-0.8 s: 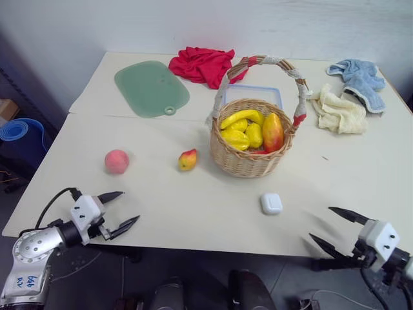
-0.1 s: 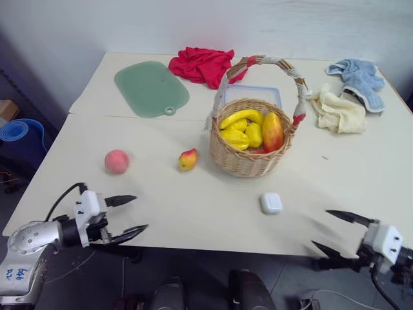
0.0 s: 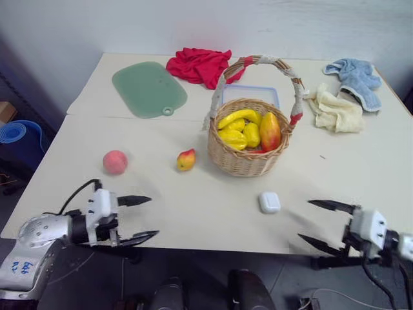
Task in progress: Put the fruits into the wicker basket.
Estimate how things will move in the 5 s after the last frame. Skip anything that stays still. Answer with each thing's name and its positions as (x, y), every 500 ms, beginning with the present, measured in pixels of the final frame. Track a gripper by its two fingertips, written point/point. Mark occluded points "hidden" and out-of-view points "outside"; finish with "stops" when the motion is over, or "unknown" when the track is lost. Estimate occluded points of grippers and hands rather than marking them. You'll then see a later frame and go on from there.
white earbud case: (269, 203) (274, 200) (299, 195) (394, 192) (394, 198) (395, 203) (389, 200) (394, 202) (399, 205) (393, 201) (400, 207)
pink peach: (115, 162) (117, 161) (119, 160) (110, 165) (115, 162) (119, 160) (113, 162) (178, 139) (242, 120) (248, 137) (262, 140)
wicker basket with fruit: (248, 132) (252, 132) (255, 132) (245, 131) (249, 132) (254, 132) (249, 132) (252, 132) (256, 132) (251, 131) (258, 133)
left gripper: (152, 199)/(159, 231) (180, 200)/(184, 235) (185, 192)/(188, 226) (194, 169)/(203, 202) (120, 180)/(138, 197) (46, 190)/(74, 191) (106, 156)/(124, 164) (184, 127)/(199, 145) (247, 109)/(261, 129) (214, 112)/(226, 141) (106, 156)/(125, 174)
right gripper: (307, 201)/(297, 234) (265, 184)/(263, 211) (294, 185)/(286, 200) (389, 183)/(376, 189) (322, 176)/(306, 196) (255, 169)/(237, 203) (254, 156)/(234, 189) (284, 147)/(259, 175) (309, 144)/(278, 168) (306, 139)/(274, 165) (280, 148)/(256, 181)

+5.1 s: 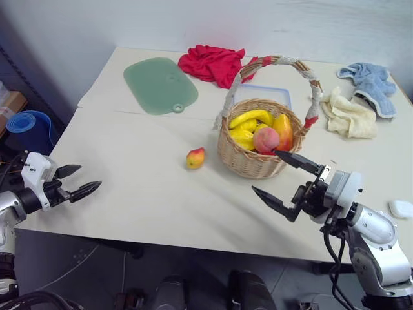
white earbud case: (402, 209) (398, 205) (398, 205) (401, 206) (398, 204) (395, 202) (399, 204) (403, 207) (399, 204) stops
pink peach: (266, 139) (262, 138) (262, 138) (264, 138) (262, 138) (260, 137) (304, 133) (347, 128) (392, 144) hidden hidden
small red-yellow pear: (196, 158) (193, 159) (197, 156) (261, 116) (238, 139) (236, 139) (278, 127) (319, 115) (373, 126) (398, 130) (402, 131)
wicker basket with fruit: (260, 134) (256, 132) (256, 131) (257, 132) (256, 131) (254, 130) (301, 120) (349, 110) (389, 139) (403, 155) (405, 156)
left gripper: (82, 167)/(102, 181) (143, 160)/(157, 174) (199, 150)/(209, 167) (259, 112)/(273, 128) (235, 115)/(243, 151) (168, 129)/(174, 161) (179, 133)/(184, 166) (190, 138)/(194, 170) (196, 137)/(201, 167) (179, 152)/(185, 180) (162, 174)/(170, 200)
right gripper: (274, 151)/(252, 186) (282, 155)/(258, 187) (294, 157)/(267, 187) (307, 149)/(276, 176) (333, 150)/(305, 174) (312, 98)/(298, 123) outside outside outside outside outside

